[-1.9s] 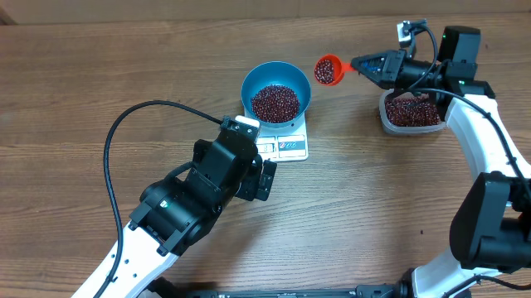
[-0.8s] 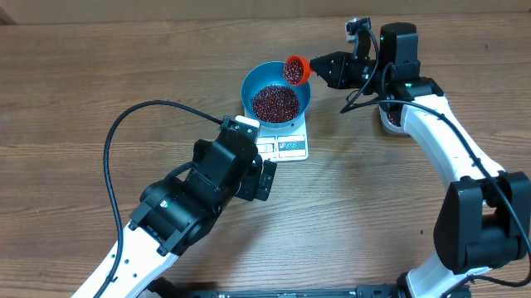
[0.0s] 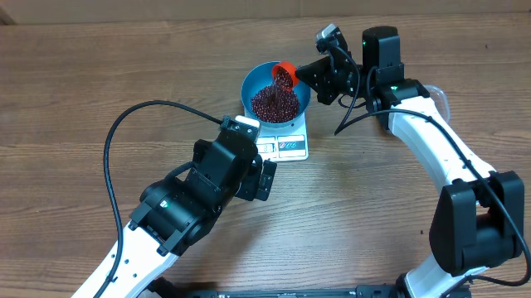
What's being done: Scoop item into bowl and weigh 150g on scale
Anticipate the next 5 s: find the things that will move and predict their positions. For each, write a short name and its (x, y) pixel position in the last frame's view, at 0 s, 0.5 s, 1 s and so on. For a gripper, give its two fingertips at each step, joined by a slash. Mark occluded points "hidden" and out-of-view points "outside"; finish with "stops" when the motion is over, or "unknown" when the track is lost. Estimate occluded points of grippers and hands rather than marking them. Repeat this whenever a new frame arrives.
orange measuring scoop: (288, 75) (288, 75) (289, 75) (290, 75) (290, 74) (312, 66) (377, 67) (408, 88) (418, 116) (417, 118) (412, 116)
robot's right gripper: (300, 72)/(300, 72) (300, 72)/(300, 72) (300, 75)/(300, 75) (300, 77)/(300, 77) (299, 76)/(299, 76) (317, 66)/(317, 66) (386, 64)/(386, 64) (428, 90)/(428, 90) (422, 103)/(422, 103) (423, 112)/(423, 112) (423, 121)/(423, 121)

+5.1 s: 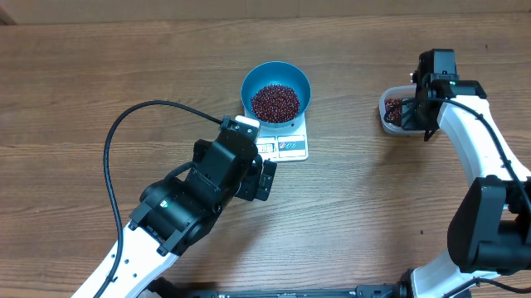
orange measuring scoop: (412, 116) (408, 115) (404, 113) (401, 112) stops
robot's right gripper: (422, 121)/(422, 121) (410, 116)/(410, 116) (402, 115)/(402, 115) (398, 116)/(398, 116) (403, 115)/(403, 115) (400, 116)/(400, 116) (404, 115)/(404, 115) (407, 115)/(407, 115) stops

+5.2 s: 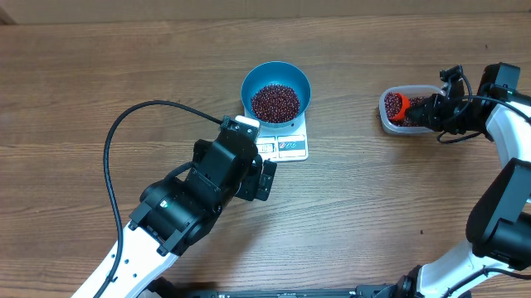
orange measuring scoop: (402, 108) (403, 109) (407, 107) (417, 103) (415, 95) (387, 87) (356, 80) (324, 74) (298, 69) (292, 71) (293, 72)
robot's right gripper: (408, 113)/(408, 113) (408, 116)/(408, 116) (414, 115)/(414, 115) (427, 111)/(427, 111) (427, 105)/(427, 105) (399, 98)/(399, 98) (355, 85)/(355, 85) (319, 79)/(319, 79) (313, 78)/(313, 78) (310, 79)/(310, 79) (311, 83)/(311, 83)

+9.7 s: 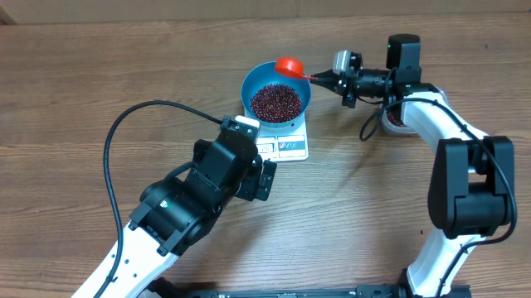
orange measuring scoop: (295, 70) (339, 35) (389, 60) (425, 83) (435, 99) hidden hidden hidden hidden (409, 111) (410, 110)
robot's right gripper: (314, 77)/(314, 77) (360, 49)/(360, 49) (399, 69)/(399, 69) (432, 98)/(432, 98) (434, 111)/(434, 111) (427, 116)/(427, 116) (421, 119)/(421, 119) (402, 118)/(402, 118) (405, 118)/(405, 118) (410, 115)/(410, 115) (414, 114)/(414, 114)

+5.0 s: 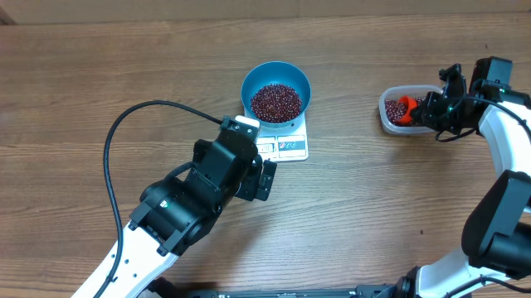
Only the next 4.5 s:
orange measuring scoop: (410, 110) (410, 103) (410, 97) (376, 74) (343, 52) (311, 62) (292, 68) (287, 69) stops
robot's right gripper: (414, 114)/(414, 114) (430, 108)/(430, 108) (415, 103)/(415, 103) (401, 86)/(401, 86) (352, 66)/(352, 66) (320, 75)/(320, 75) (305, 80)/(305, 80) stops

